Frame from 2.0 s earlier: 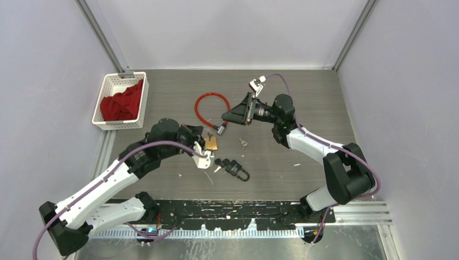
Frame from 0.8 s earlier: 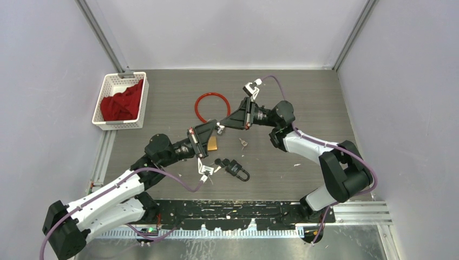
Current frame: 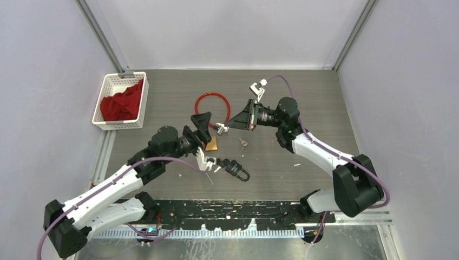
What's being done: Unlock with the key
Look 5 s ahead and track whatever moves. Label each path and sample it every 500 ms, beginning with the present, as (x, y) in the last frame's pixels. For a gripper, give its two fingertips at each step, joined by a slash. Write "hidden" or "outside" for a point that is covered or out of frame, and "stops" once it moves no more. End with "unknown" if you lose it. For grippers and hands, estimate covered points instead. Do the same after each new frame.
silver keys on a ring: (223, 129) (222, 137) (221, 146) (218, 150) (217, 148) (217, 145) (218, 142) (220, 139) (237, 129) (249, 132) (254, 133)
robot's left gripper: (211, 114)/(206, 128) (205, 131)/(209, 150) (211, 148)/(213, 156) (212, 149)/(213, 153) (213, 149)/(213, 149) (213, 144)/(213, 145) (213, 144)/(213, 144) (212, 140)/(214, 142) (189, 134)/(200, 148) (199, 137)/(204, 152) (206, 137)/(209, 154)
robot's right gripper: (224, 124)/(224, 124) (223, 134)/(223, 134) (221, 143)/(221, 143) (217, 145)/(217, 145) (216, 146)/(216, 144) (219, 141)/(219, 139) (219, 139)/(219, 138) (219, 138)/(219, 138) (241, 127)/(241, 127) (256, 131)/(256, 131) (256, 132)/(257, 132)

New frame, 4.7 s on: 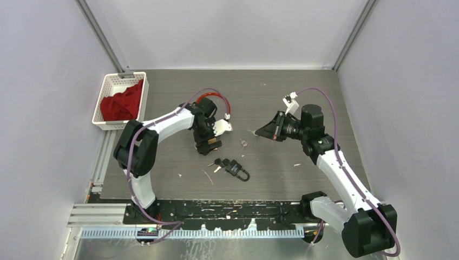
brass padlock: (208, 144) (208, 145) (208, 146) (204, 142) (199, 136) (201, 144) (202, 148) (205, 151) (207, 159) (209, 173) (211, 178)
silver keys on a ring: (254, 134) (254, 133) (254, 133) (253, 132) (248, 132) (241, 135) (239, 136) (237, 139) (235, 151) (236, 164) (233, 170)
robot's left gripper: (203, 138)/(206, 154) (207, 138)/(209, 154) (208, 140)/(209, 153) (208, 138)/(210, 151) (194, 120)/(196, 139) (202, 132)/(201, 152) (202, 135)/(200, 153) (206, 142)/(202, 159) (209, 156)/(204, 164) (213, 176)/(205, 186) (215, 176)/(207, 185)
robot's right gripper: (256, 132)/(257, 132) (257, 132)/(257, 132) (257, 131)/(257, 131) (257, 132)/(257, 132) (249, 129)/(249, 129) (245, 133)/(245, 133) (243, 132)/(243, 132) (241, 131)/(241, 131) (237, 149)/(237, 149) (240, 162)/(240, 161) (237, 169)/(237, 169)

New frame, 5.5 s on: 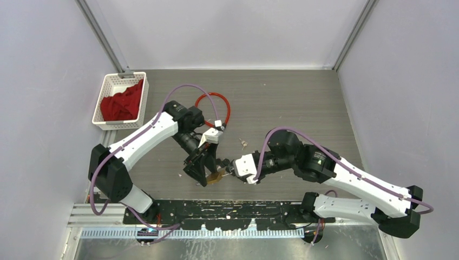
brass padlock: (212, 177) (212, 177) (212, 177) (212, 177) (211, 177) (212, 172) (213, 171) (215, 170) (214, 167) (208, 161) (206, 158)
silver keys on a ring: (228, 171) (228, 171) (227, 170) (226, 170) (224, 170) (225, 168) (225, 167) (229, 168) (232, 168) (231, 166) (230, 162)
robot's left gripper: (215, 175)/(207, 184) (216, 175)/(208, 184) (216, 175)/(208, 184) (215, 175)/(207, 184) (214, 174)/(206, 184) (215, 169)/(208, 179) (215, 169)/(208, 179) (215, 170)/(207, 179) (219, 164)/(211, 174) (207, 161)/(207, 168) (203, 152)/(207, 164)
robot's right gripper: (231, 172)/(231, 172) (231, 171)/(231, 171) (230, 171)/(230, 171) (229, 170)/(229, 170) (228, 171)/(228, 171) (229, 167)/(229, 167) (225, 167)/(225, 167) (225, 172)/(224, 172) (234, 171)/(234, 171) (235, 163)/(235, 163) (232, 157)/(232, 157)

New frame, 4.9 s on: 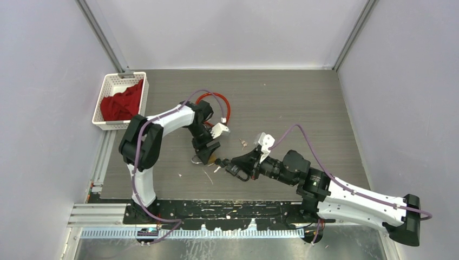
silver keys on a ring: (229, 164) (234, 151) (228, 148) (226, 149) (224, 152) (219, 159) (219, 159) (221, 158) (230, 154) (249, 151) (252, 156)
robot's left gripper: (203, 153)/(207, 164) (207, 132)/(210, 146) (221, 150)/(219, 162) (221, 152)/(220, 157) (220, 155)/(220, 155) (215, 161)/(215, 161) (215, 160)/(215, 161) (215, 158)/(214, 163) (202, 153)/(206, 169) (197, 155)/(200, 174) (198, 160)/(197, 174)
robot's right gripper: (232, 159)/(232, 159) (237, 147)/(237, 146) (231, 142)/(231, 142) (228, 144)/(228, 144) (226, 148)/(229, 143) (224, 150)/(225, 144) (220, 155)/(221, 150) (219, 153)/(219, 153) (230, 151)/(231, 151) (251, 148)/(251, 148) (252, 150)/(252, 150)

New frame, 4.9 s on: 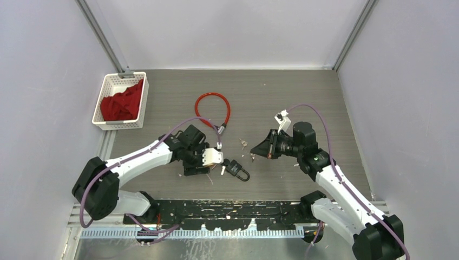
brass padlock: (206, 163) hidden hidden hidden hidden hidden (204, 152) (204, 153) (204, 151) (204, 151) (205, 147)
robot's left gripper: (197, 158)/(197, 173) (197, 165)/(197, 174) (196, 167)/(196, 168) (198, 161)/(198, 162) (200, 161)/(200, 162) (205, 156)/(205, 156) (207, 153)/(206, 154) (208, 148)/(207, 153) (211, 140)/(206, 161) (209, 145)/(204, 162) (207, 152)/(205, 156)
robot's right gripper: (252, 150)/(252, 150) (251, 149)/(251, 149) (251, 149)/(251, 149) (251, 147)/(251, 147) (251, 147)/(251, 147) (251, 147)/(251, 147) (253, 148)/(253, 148) (257, 146)/(257, 146) stops

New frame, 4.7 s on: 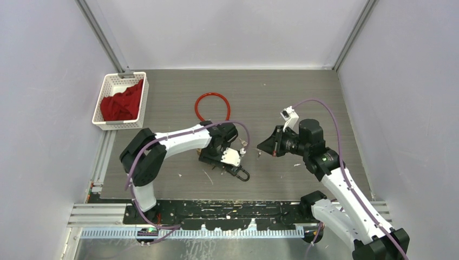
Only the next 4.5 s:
brass padlock: (204, 151) (206, 143) (208, 135) (200, 132) (190, 132) (189, 135) (190, 137) stops
silver keys on a ring: (258, 152) (259, 148) (259, 145) (244, 140) (226, 134) (223, 134) (223, 136) (221, 139) (219, 141) (217, 141)
robot's left gripper: (209, 149)/(204, 160) (206, 152)/(205, 155) (212, 144)/(212, 146) (181, 101)/(182, 102) (189, 120)/(188, 121) (193, 130)/(193, 132) (201, 138)/(200, 141) (201, 137)/(200, 139) (198, 133)/(197, 136) (198, 134)/(197, 137)
robot's right gripper: (259, 146)/(259, 146) (260, 146)/(260, 146) (260, 141)/(260, 141) (238, 129)/(238, 129) (223, 126)/(223, 126) (224, 127)/(224, 127) (226, 134)/(226, 134) (228, 135)/(228, 135) (219, 140)/(219, 139) (218, 135)/(218, 135)

